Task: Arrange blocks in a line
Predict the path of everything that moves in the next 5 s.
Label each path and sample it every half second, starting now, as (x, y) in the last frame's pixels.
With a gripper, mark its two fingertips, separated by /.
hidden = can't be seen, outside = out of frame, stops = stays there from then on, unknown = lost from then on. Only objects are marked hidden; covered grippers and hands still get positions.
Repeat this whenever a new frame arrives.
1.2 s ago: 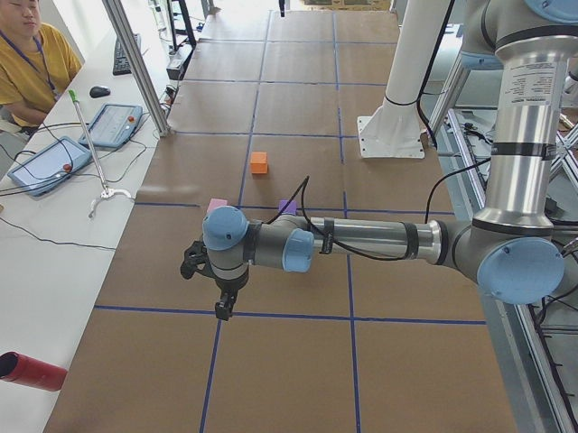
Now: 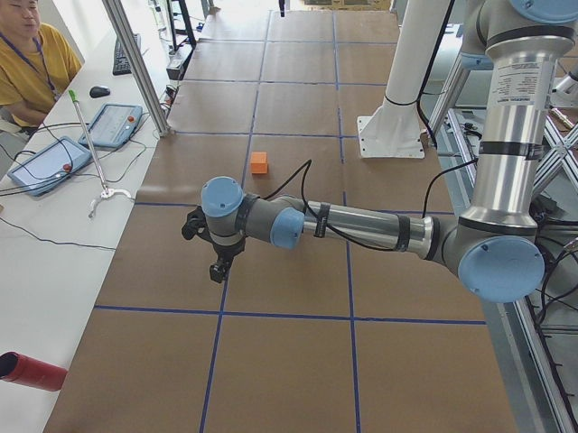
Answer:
orange cube: (259, 162) (259, 162) (259, 162) (259, 162) (259, 162) (259, 162) (254, 184) (252, 203) (256, 212) hidden hidden
left gripper: (216, 281)/(220, 276) (226, 228)/(229, 223) (236, 174)/(238, 170) (244, 168)/(246, 162) (252, 169)/(253, 161) (260, 170)/(261, 160) (256, 191)/(256, 181) (254, 212)/(255, 200) (254, 228)/(255, 214) (240, 248)/(242, 237) (227, 268)/(230, 260)

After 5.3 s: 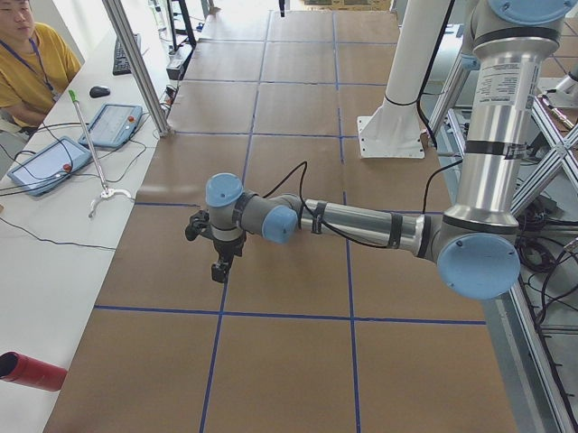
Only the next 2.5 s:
left gripper: (218, 281)/(221, 275) (219, 323)/(224, 317) stops

